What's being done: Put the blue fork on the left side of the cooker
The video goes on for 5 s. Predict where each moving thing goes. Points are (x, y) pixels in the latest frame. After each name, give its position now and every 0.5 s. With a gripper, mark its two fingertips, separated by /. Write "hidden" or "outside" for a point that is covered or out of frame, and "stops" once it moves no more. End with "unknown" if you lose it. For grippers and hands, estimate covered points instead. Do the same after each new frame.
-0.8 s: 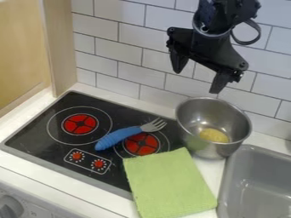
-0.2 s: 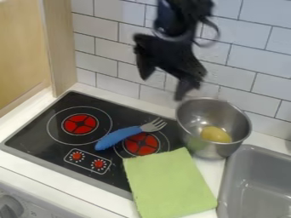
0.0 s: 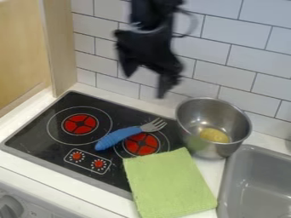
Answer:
blue-handled fork: (127, 134) (127, 134) (127, 134) (127, 133) (126, 132) (117, 115) (95, 101) (55, 94) (42, 99) (42, 104) (43, 106)
black robot gripper: (128, 77)/(160, 98) (90, 108)/(119, 130) (84, 127)/(110, 150) (92, 138)/(113, 158) (104, 138)/(114, 149) (96, 123)/(105, 134) (73, 110)/(83, 121) (34, 104)/(43, 114) (18, 109)/(31, 119) (13, 111)/(33, 121) (10, 113)/(35, 123)

